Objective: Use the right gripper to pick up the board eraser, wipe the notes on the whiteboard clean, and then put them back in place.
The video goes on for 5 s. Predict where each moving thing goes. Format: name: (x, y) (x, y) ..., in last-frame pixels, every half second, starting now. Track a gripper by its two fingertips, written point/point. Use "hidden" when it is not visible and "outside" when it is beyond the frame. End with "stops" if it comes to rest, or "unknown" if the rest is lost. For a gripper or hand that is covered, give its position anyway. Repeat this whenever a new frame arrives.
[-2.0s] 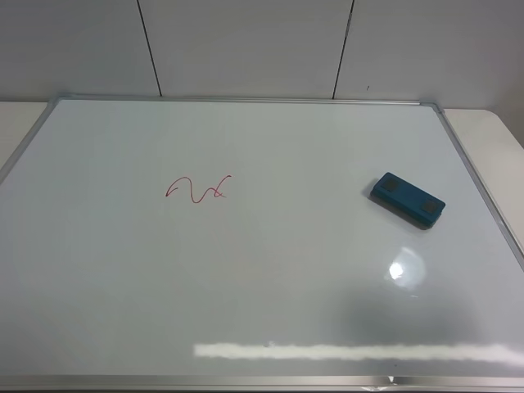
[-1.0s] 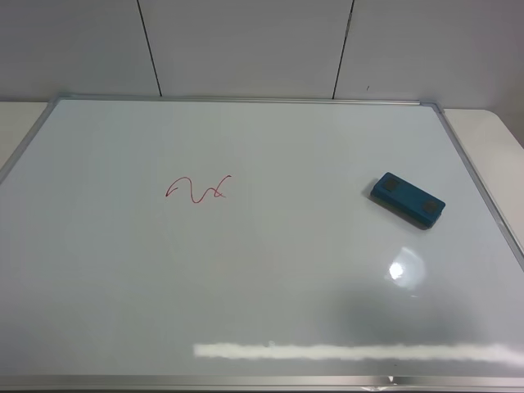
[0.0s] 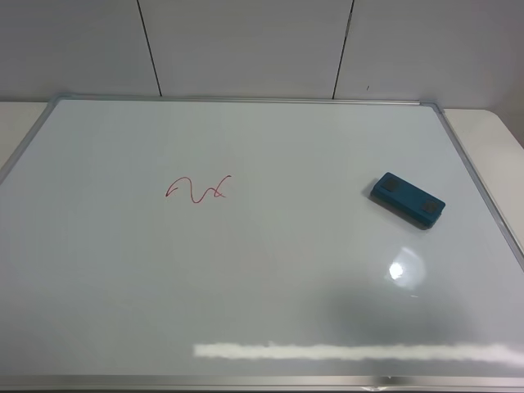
black robot gripper: outside outside outside (466, 150)/(472, 144) (447, 173)/(453, 167) (440, 183)/(446, 177) (428, 189)/(434, 183) (423, 192)/(430, 186) (411, 197)/(420, 189) (396, 202)/(410, 190) (382, 211)/(409, 190)

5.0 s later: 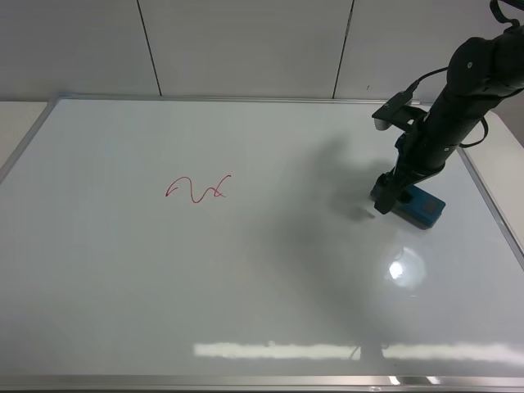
blue board eraser: (408, 201) (408, 201) (408, 201) (408, 202) (408, 206) (407, 208) (377, 191) (348, 174) (315, 162) (278, 166) (252, 170)
black robot gripper: (381, 211)/(409, 190) (382, 216)/(410, 192) (382, 217)/(410, 192) (385, 216)/(410, 193) (389, 213)/(409, 194) (392, 211)/(407, 194) (364, 195)/(379, 178) (336, 179)/(350, 162) (304, 168)/(317, 151) (268, 173)/(279, 154) (240, 176)/(250, 158)

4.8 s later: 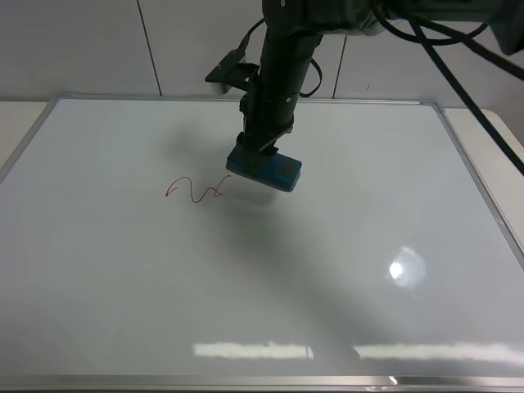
blue board eraser: (264, 168) (235, 173) (221, 177) (205, 175) (200, 183) (191, 188) (180, 196) (178, 197) (202, 183) (225, 169) (241, 153)
black robot gripper: (253, 174)/(264, 156) (221, 179)/(230, 161) (206, 181)/(216, 163) (191, 180)/(200, 161) (183, 187)/(190, 169) (174, 193)/(181, 174) (164, 202)/(171, 182) (163, 203)/(170, 184) (186, 187)/(195, 169) (209, 171)/(220, 155) (224, 154)/(236, 138)

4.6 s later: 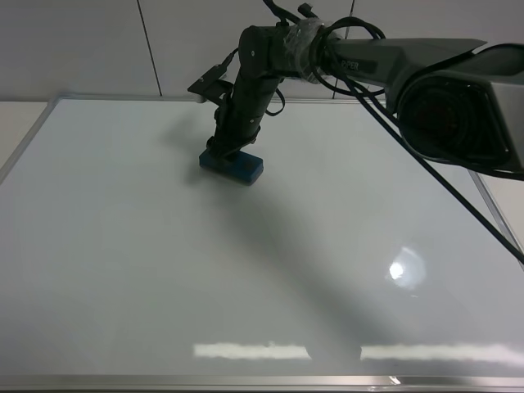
blue board eraser: (232, 165) (245, 148) (259, 130) (294, 146) (330, 162) (356, 189) (358, 200) (360, 203) stops
black robot gripper: (215, 166)/(227, 151) (227, 149)/(240, 133) (239, 132)/(253, 116) (275, 146)/(292, 132) (310, 161)/(331, 148) (336, 188)/(358, 176) (335, 198)/(362, 185) (331, 200)/(365, 184) (337, 185)/(373, 168) (386, 137)/(411, 133) (477, 106)/(499, 104)

